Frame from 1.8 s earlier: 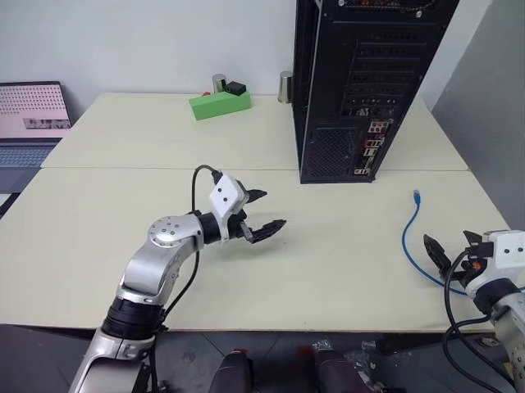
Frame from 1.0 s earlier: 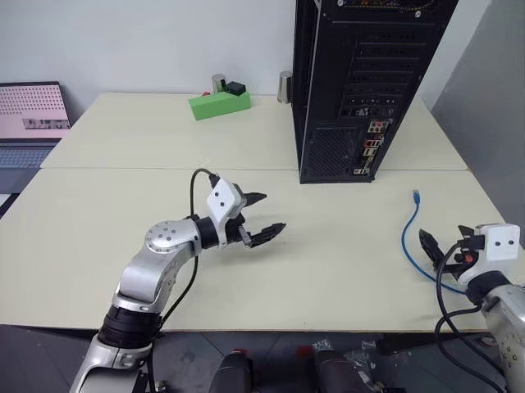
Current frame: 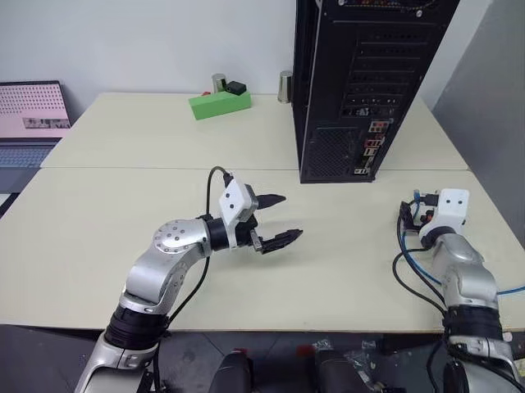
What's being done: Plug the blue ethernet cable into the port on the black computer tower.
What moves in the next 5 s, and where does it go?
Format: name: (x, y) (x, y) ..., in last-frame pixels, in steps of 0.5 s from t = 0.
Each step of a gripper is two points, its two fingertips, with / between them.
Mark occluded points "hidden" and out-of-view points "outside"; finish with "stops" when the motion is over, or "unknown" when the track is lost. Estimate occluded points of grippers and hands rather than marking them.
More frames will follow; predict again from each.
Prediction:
blue ethernet cable: (440, 282) (441, 282) (419, 286) (397, 291) (378, 295) (377, 295) (378, 299) (380, 303) (379, 300) stops
left gripper: (286, 198)/(304, 231) (288, 199)/(305, 233) (283, 210)/(296, 245) (279, 222)/(287, 257) (276, 233)/(280, 264) (278, 246)/(279, 254) (282, 248)/(281, 257) (286, 249)/(283, 260) (291, 243)/(285, 254) (291, 239)/(285, 250) (290, 238)/(286, 248)
right gripper: (402, 202)/(435, 201) (408, 203)/(421, 203) (366, 217)/(375, 220) (324, 232)/(328, 236) (289, 244)/(290, 251) (287, 246)/(288, 253) (291, 243)/(288, 258) (294, 240)/(289, 262) (288, 243)/(284, 255) (288, 240)/(287, 247) (291, 239)/(289, 247)

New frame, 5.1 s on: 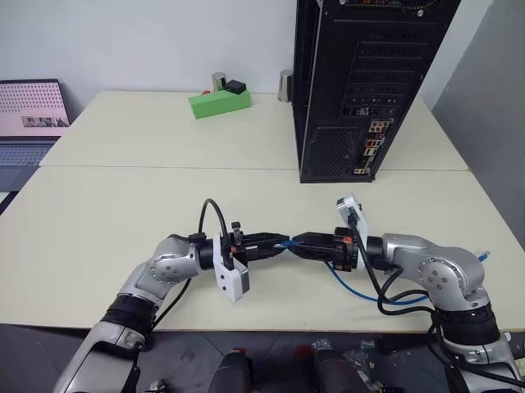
blue ethernet cable: (378, 296) (378, 297) (378, 297) (386, 291) (398, 277) (411, 263) (415, 256) stops
left gripper: (290, 237)/(286, 248) (291, 237)/(287, 247) (292, 237)/(288, 247) (278, 220)/(284, 253) (288, 198)/(302, 223) (297, 175)/(321, 194) (301, 166)/(327, 182) stops
right gripper: (291, 239)/(289, 247) (293, 240)/(291, 246) (293, 240)/(291, 245) (319, 213)/(318, 217) (342, 187)/(343, 190) (365, 160)/(368, 163) (373, 148)/(377, 150) stops

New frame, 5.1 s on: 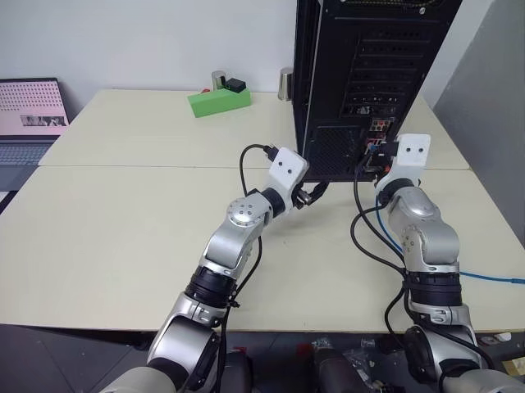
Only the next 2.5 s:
blue ethernet cable: (412, 255) (412, 255) (411, 254) (407, 249) (401, 244) (399, 243)

